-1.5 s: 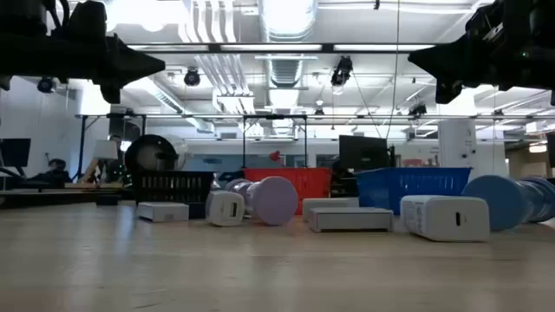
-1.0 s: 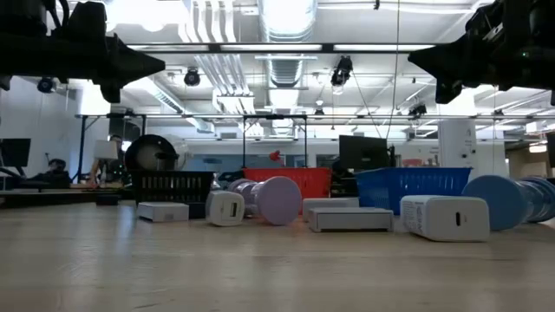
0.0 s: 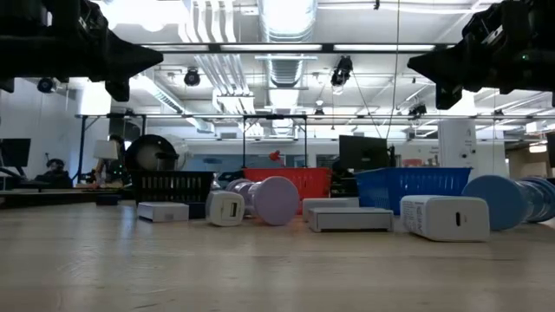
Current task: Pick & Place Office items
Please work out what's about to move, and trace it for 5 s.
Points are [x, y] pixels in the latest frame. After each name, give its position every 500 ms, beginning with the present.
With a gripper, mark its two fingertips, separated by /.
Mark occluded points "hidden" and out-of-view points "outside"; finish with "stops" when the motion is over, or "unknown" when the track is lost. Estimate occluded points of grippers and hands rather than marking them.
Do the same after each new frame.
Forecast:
robot's right gripper: [408, 62]/[408, 62] [408, 61]/[408, 61] [402, 64]/[402, 64] [398, 68]/[401, 71] [404, 86]/[413, 88] [408, 126]/[424, 127] [402, 152]/[416, 156] [405, 154]/[418, 155] [399, 164]/[411, 164] [402, 167]/[413, 168] [405, 168]/[414, 168]

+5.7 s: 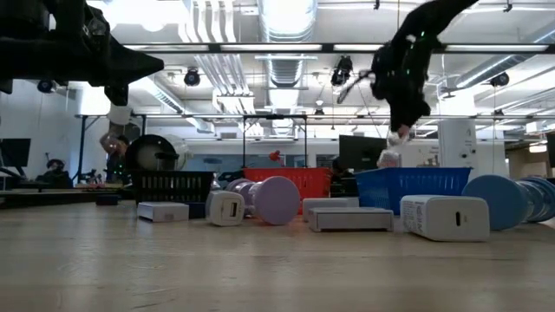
pink sand timer: [393, 149] [357, 70] [376, 49] [389, 36] [389, 52] [396, 61] [396, 92] [393, 129] [385, 159] [374, 175] [375, 176]
robot's right gripper: [391, 128]/[397, 133] [370, 50]/[369, 62] [404, 19]/[396, 35] [411, 28]/[403, 42] [409, 51]/[402, 62] [411, 47]/[408, 57] [405, 78]/[401, 86] [390, 112]/[385, 120] [385, 143]/[382, 148] [372, 159]/[372, 161] [371, 164]/[371, 167]

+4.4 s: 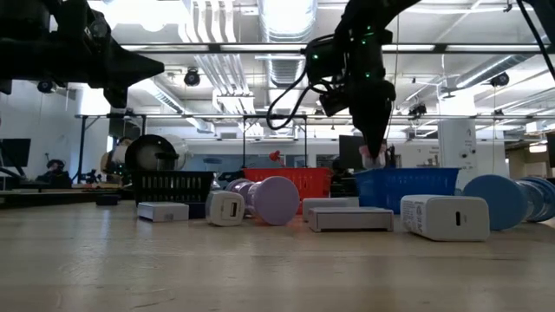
robot's left gripper: [164, 67]/[163, 67] [164, 67]/[163, 67] [164, 67]/[163, 67] [164, 72]/[163, 71] [163, 76]/[163, 76] [165, 81]/[165, 81] [165, 81]/[165, 81] [167, 69]/[167, 69] [183, 94]/[182, 94] [180, 143]/[183, 139] [158, 184]/[172, 175]
robot's right gripper: [372, 157]/[372, 159] [369, 161]/[370, 163] [373, 153]/[373, 157] [353, 30]/[350, 45] outside/[403, 3] [410, 31]/[410, 31] [413, 37]/[413, 37] [423, 30]/[423, 30] [423, 33]/[423, 33] [422, 38]/[422, 38] [422, 37]/[422, 37]

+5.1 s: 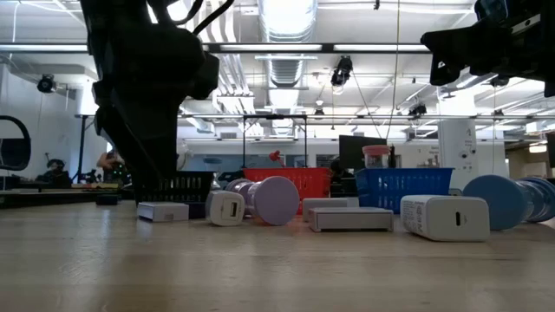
small white box: [163, 211] [163, 211] [163, 211] [162, 211] [160, 211] [160, 211] [186, 112] [170, 3] [139, 29] [143, 47] [180, 26]
robot's left gripper: [157, 188]/[172, 179] [166, 188]/[184, 185] [159, 194]/[180, 193] [157, 201]/[177, 208] [161, 213]/[175, 222] [164, 217]/[171, 219] [206, 123]/[204, 101] [188, 9]/outside [153, 44]/[132, 24] [153, 57]/[140, 35] [206, 43]/[215, 30]

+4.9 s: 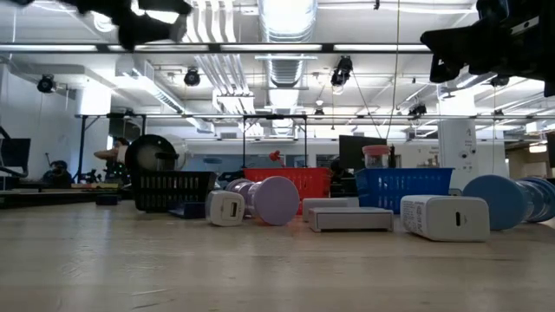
robot's left gripper: [189, 33]/[194, 14] [279, 118]/[292, 113] [293, 170]/[307, 170] [291, 187]/[305, 190] [293, 189]/[308, 190] [290, 129]/[301, 122] [231, 17]/[233, 3] [173, 50]/[173, 50] [161, 76]/[161, 76] [160, 83]/[160, 83] [160, 73]/[159, 73]
robot's right gripper: [422, 36]/[422, 36] [421, 38]/[421, 38] [420, 55]/[420, 55] [420, 52]/[420, 52] [420, 52]/[420, 52] [420, 50]/[420, 50] [419, 50]/[419, 50] stops

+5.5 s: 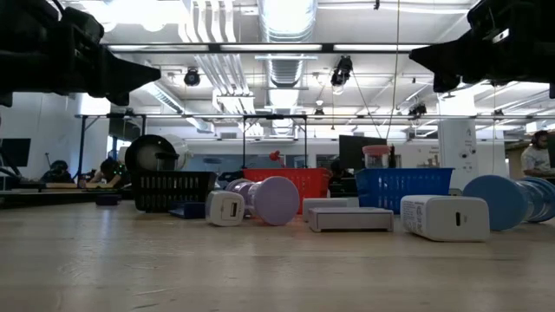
small dark purple box: hidden hidden hidden hidden hidden hidden hidden hidden hidden [269, 83] [275, 47]
robot's left gripper: [160, 73]/[160, 73] [162, 58]/[162, 58] [163, 65]/[163, 65] [163, 64]/[163, 63] [163, 63]/[163, 63] [163, 71]/[163, 71] [162, 76]/[162, 76] [162, 76]/[162, 76] [162, 76]/[162, 76] [162, 80]/[162, 79] [156, 84]/[155, 84]
robot's right gripper: [410, 54]/[410, 54] [409, 50]/[409, 50] [409, 51]/[409, 51] [382, 72]/[382, 72] [342, 104]/[344, 105] [318, 160]/[326, 163] [314, 183]/[324, 184] [319, 194]/[326, 195] [319, 197]/[321, 198] [279, 124]/[280, 129] [291, 34]/[287, 44]

